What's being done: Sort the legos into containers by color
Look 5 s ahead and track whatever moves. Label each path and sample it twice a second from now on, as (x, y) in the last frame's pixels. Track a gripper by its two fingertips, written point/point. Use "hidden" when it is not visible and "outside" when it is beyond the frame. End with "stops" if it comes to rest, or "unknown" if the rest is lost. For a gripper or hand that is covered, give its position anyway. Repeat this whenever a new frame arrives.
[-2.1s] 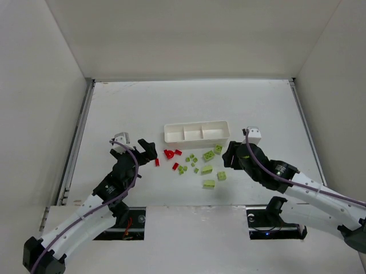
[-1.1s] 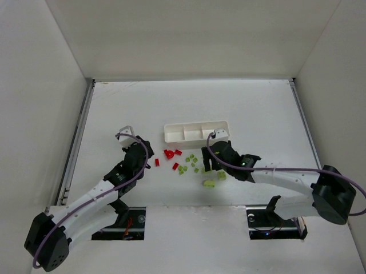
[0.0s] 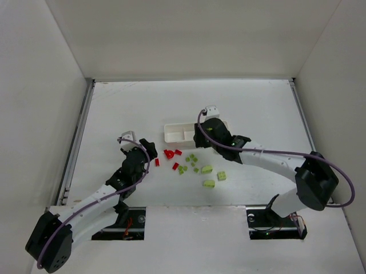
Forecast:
red arch piece: (169, 154) (169, 154) (169, 154) hidden hidden hidden hidden hidden hidden hidden (196, 134)
robot's left gripper: (142, 146)/(152, 142) (144, 146)/(153, 143) (146, 148)/(154, 145) (169, 155)/(177, 155) (166, 156)/(175, 155) (165, 152)/(173, 151) (164, 151)/(171, 150) (162, 152)/(169, 151) (164, 153)/(167, 153) (173, 140)/(177, 140) (191, 131)/(195, 131)
robot's right gripper: (195, 137)/(204, 134) (172, 129)/(181, 127) (167, 130)/(180, 127) (197, 136)/(203, 135) (203, 146)/(213, 145) (204, 139)/(215, 138) (203, 140)/(214, 139) (203, 139)/(214, 138) (203, 140)/(213, 139) (208, 140)/(217, 139) (213, 137)/(223, 137)

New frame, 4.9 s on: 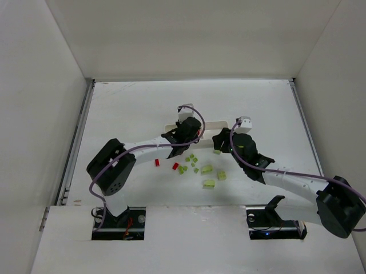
green square brick: (218, 150) (218, 150) (218, 150) hidden hidden hidden hidden (175, 134) hidden hidden hidden
robot's left gripper: (191, 131)/(195, 131) (186, 131)/(193, 131) (176, 149)/(184, 149) (157, 154)/(167, 153) (150, 160)/(160, 158) (152, 162)/(161, 160) (152, 161)/(161, 160) (155, 161)/(158, 161) (178, 136)/(182, 136) (192, 127)/(197, 127) (189, 129)/(194, 129)
robot's right gripper: (213, 137)/(223, 137) (217, 137)/(221, 137) (216, 144)/(229, 145) (212, 149)/(223, 150) (214, 148)/(220, 148) (185, 132)/(190, 132) (172, 132)/(181, 131) (189, 132)/(199, 131) (220, 142)/(223, 142) (219, 142)/(224, 143) (215, 148)/(218, 148)

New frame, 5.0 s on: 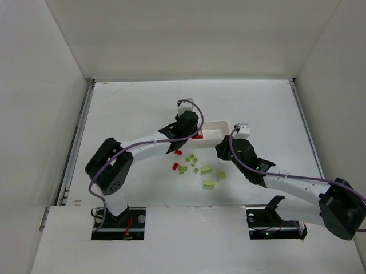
robot's left gripper: (191, 127)/(196, 127) (178, 161)/(183, 161) (175, 171)/(183, 170) (178, 170)/(184, 170) (177, 164)/(181, 164) (170, 154)/(174, 153) (169, 156)/(172, 156) (170, 155)/(174, 154) (164, 153)/(167, 153) (163, 154)/(166, 154) (168, 149)/(172, 148)
robot's right gripper: (216, 146)/(220, 146) (206, 153)/(209, 152) (202, 156)/(206, 155) (201, 156)/(206, 155) (199, 161)/(204, 160) (192, 170)/(201, 170) (191, 168)/(198, 168) (194, 170)/(201, 170) (194, 170)/(201, 171) (195, 168)/(198, 168) (200, 151)/(203, 151)

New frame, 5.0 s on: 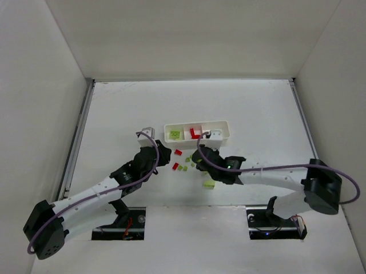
robot's left gripper: (166, 150)/(170, 149) (182, 140)/(186, 140) (201, 129)/(204, 129) (211, 127)/(219, 128) (192, 131)/(197, 131) (173, 163)/(177, 162) (173, 172)/(177, 172) (176, 173)/(181, 172) (177, 168)/(184, 168) (180, 164)/(187, 163) (182, 162)/(187, 162)
robot's right gripper: (198, 158)/(201, 158) (218, 132)/(221, 132) (221, 126)/(227, 127) (237, 137)/(242, 139) (206, 156)/(208, 155) (186, 169)/(191, 167) (181, 167)/(187, 165) (185, 167)/(188, 166) (198, 147)/(200, 147) (214, 137)/(217, 138) (213, 129)/(222, 131)

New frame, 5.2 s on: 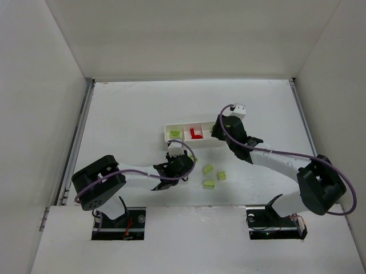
robot's left gripper: (181, 162)/(188, 162) (181, 165)/(186, 165) (181, 165)/(184, 165) (206, 129)/(209, 129) (213, 125)/(219, 126) (205, 144)/(212, 145) (201, 164)/(211, 168) (205, 168)/(209, 169) (186, 142)/(190, 142) (174, 130)/(178, 130) (169, 132)/(178, 131)
robot's right gripper: (214, 127)/(223, 129) (218, 129)/(228, 130) (224, 132)/(232, 133) (239, 135)/(241, 136) (238, 135)/(241, 136) (236, 137)/(237, 137) (225, 152)/(234, 154) (227, 157)/(236, 160) (216, 171)/(227, 171) (218, 173)/(226, 173) (219, 172)/(225, 172)

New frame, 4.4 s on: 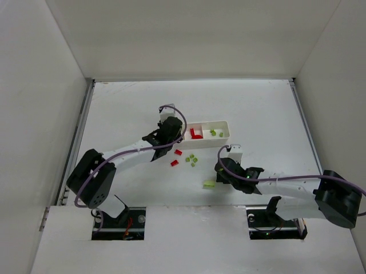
robot's left gripper: (174, 132)/(178, 132) (170, 132)/(178, 131) (166, 128)/(175, 127) (157, 154)/(165, 153) (167, 165)/(177, 165) (169, 161)/(179, 162) (174, 160)/(178, 160) (178, 154)/(182, 154) (194, 126)/(198, 126) (192, 126)/(199, 127) (179, 136)/(186, 136)
robot's right gripper: (218, 174)/(226, 174) (219, 173)/(225, 173) (208, 151)/(213, 151) (177, 132)/(183, 132) (175, 132)/(181, 132) (177, 132)/(187, 132) (198, 138)/(209, 138) (218, 143)/(228, 144) (221, 144)/(225, 145) (210, 152)/(214, 152) (195, 160)/(203, 158)

